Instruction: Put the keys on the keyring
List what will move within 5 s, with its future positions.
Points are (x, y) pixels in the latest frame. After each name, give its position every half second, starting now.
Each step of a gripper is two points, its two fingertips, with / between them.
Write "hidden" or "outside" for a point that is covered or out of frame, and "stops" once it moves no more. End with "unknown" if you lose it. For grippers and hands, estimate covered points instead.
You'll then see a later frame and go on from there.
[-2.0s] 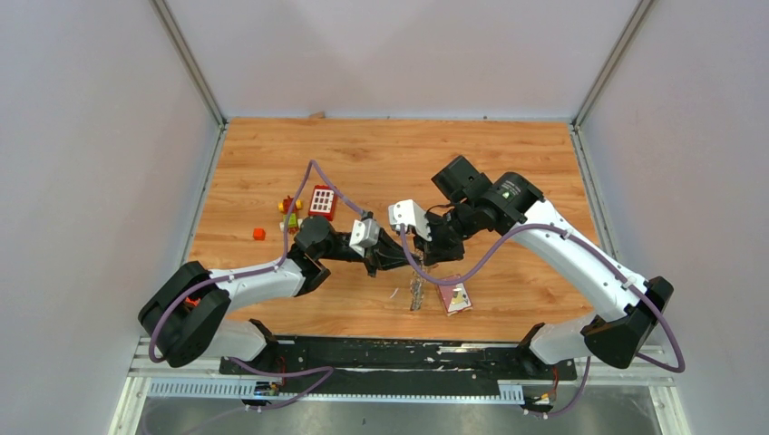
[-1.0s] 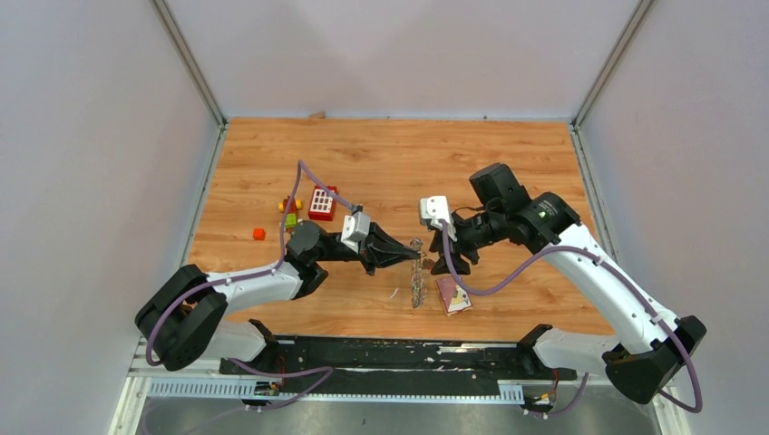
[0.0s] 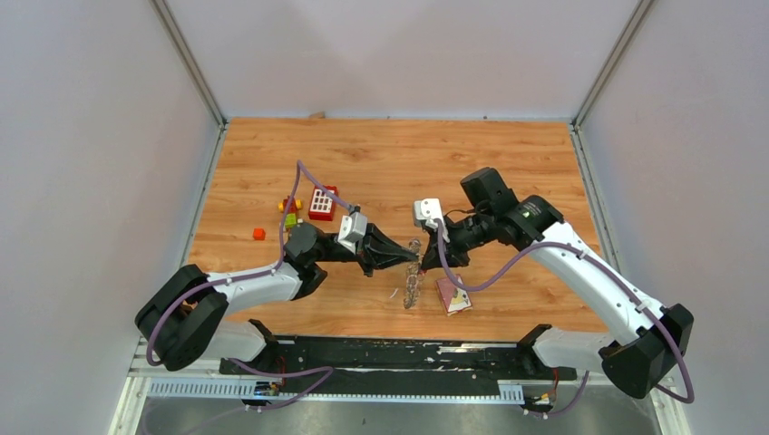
robot's left gripper: (418, 256)/(418, 256) (418, 257)/(418, 257) (418, 257)/(418, 257) (418, 258)/(418, 258) (418, 257)/(418, 257) (417, 254)/(417, 257) (420, 237)/(420, 255) (421, 246)/(421, 253) (423, 250)/(423, 254) stops
robot's right gripper: (421, 267)/(421, 266) (423, 271)/(422, 261) (427, 264)/(425, 252) (422, 261)/(420, 250) (419, 259)/(419, 256) (421, 256)/(421, 255) (426, 256)/(426, 255) (426, 252)/(426, 251) (425, 253)/(425, 252) (425, 254)/(425, 253) (435, 255)/(435, 234)

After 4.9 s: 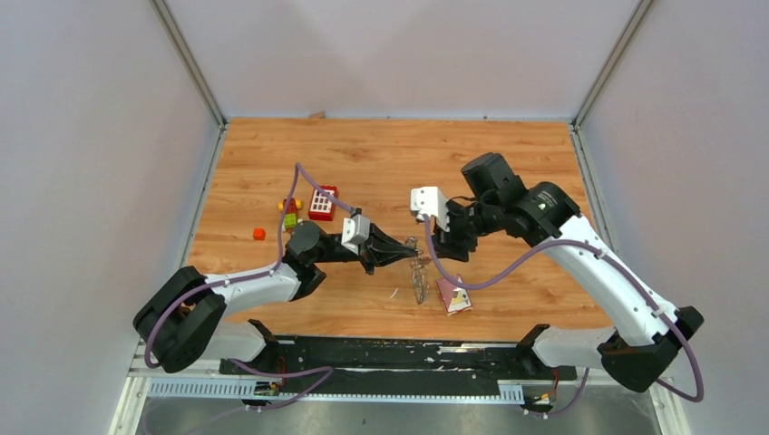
key with blue tag: (415, 281) (404, 277) (402, 281) (399, 283) (405, 286) (405, 286) (404, 286) (402, 285) (408, 283) (405, 286) (413, 285)
robot's right gripper: (433, 255)/(433, 234) (429, 268)/(427, 247) (420, 260)/(419, 259) (414, 264)/(414, 263) (417, 269)/(414, 257) (419, 263)/(416, 249) (416, 264)/(414, 254) (414, 262)/(413, 259) (418, 257)/(418, 256) (422, 260)/(421, 259) (424, 256)/(424, 255)

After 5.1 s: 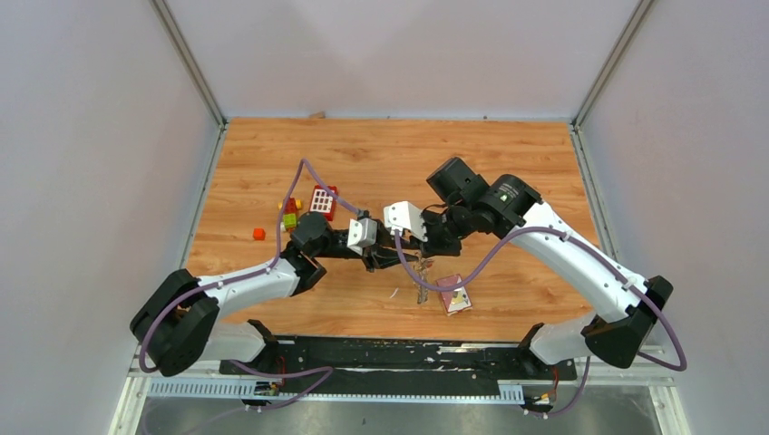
key with blue tag: (418, 284) (414, 285) (411, 284) (407, 280) stops

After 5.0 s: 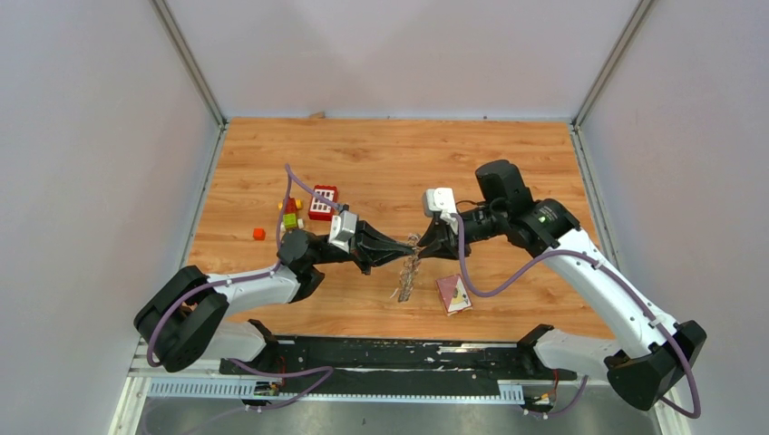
large metal keyring disc: (410, 268) (409, 268) (416, 267) (424, 268) (429, 266) (424, 268) (419, 270) (417, 268) (415, 268) (411, 272) (406, 278)
key with blue tag: (402, 280) (398, 279) (411, 278) (416, 280) (418, 279) (419, 281) (415, 281) (408, 279) (412, 279) (403, 283) (389, 290)
key with red tag: (417, 261) (419, 260) (422, 258) hidden (433, 259) (432, 259) (427, 261) (425, 259) (424, 259) (420, 262) (416, 268)
robot's right gripper: (418, 255)/(416, 247) (415, 253)/(415, 250) (418, 250)/(418, 250) (425, 253)/(425, 252) (428, 250)/(427, 249) (427, 251)/(426, 250) (428, 257)/(427, 240) (428, 269)/(425, 251) (422, 258)/(421, 253) (419, 261)/(418, 259) (413, 267)/(413, 265)

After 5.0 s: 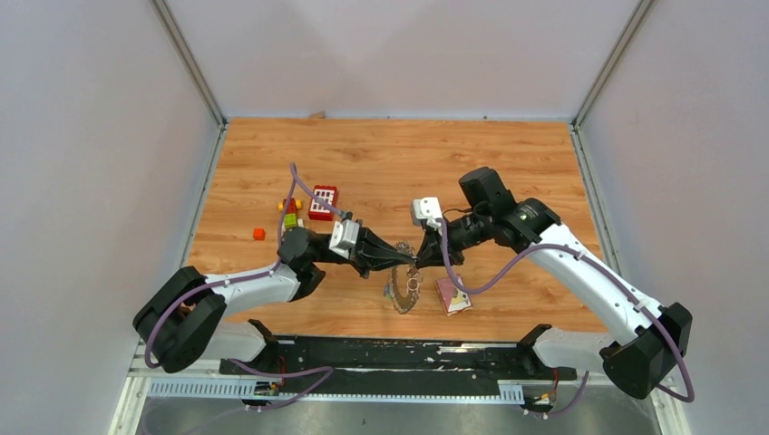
large metal keyring disc: (405, 278) (416, 279) (410, 280) (418, 275) (407, 266) (398, 253) (411, 254) (425, 255) (432, 253) stops
key with blue tag: (388, 290) (401, 290) (394, 291) (414, 285) (395, 279) (385, 271) (381, 265) (383, 260) (387, 258) stops
key with red tag: (416, 268) (423, 269) (423, 264) (426, 258) hidden hidden hidden hidden (477, 238) stops
robot's left gripper: (415, 260)/(415, 260) (416, 262)/(416, 262) (416, 263)/(416, 263) (417, 259)/(417, 259) (413, 240)/(414, 246) (363, 189)/(381, 209) (335, 182)/(360, 195) (333, 184)/(358, 197) (333, 183)/(358, 196) (332, 183)/(359, 197) (317, 167)/(349, 179)
robot's right gripper: (413, 266)/(413, 264) (419, 264)/(419, 262) (424, 265)/(423, 263) (430, 257)/(430, 255) (432, 252)/(432, 250) (410, 237)/(410, 236) (437, 242)/(437, 240) (463, 238)/(462, 237) (475, 239)/(475, 238) (484, 247)/(486, 229) (492, 231)/(512, 202)

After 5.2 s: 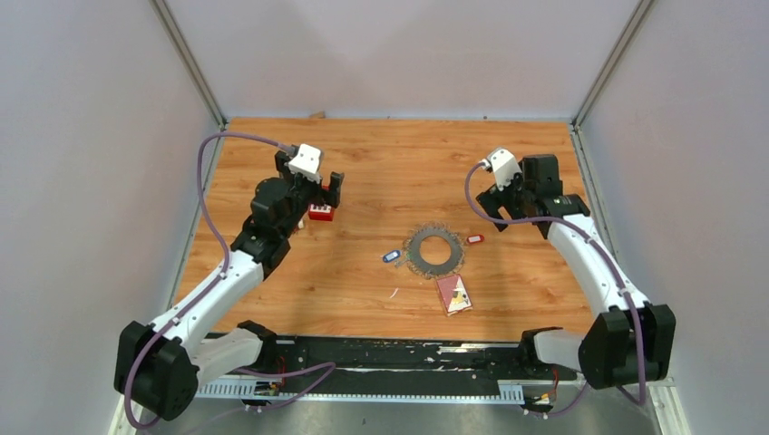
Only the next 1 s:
robot's left gripper: (307, 160)/(340, 173) (301, 181)/(331, 199) (287, 186)/(320, 200)

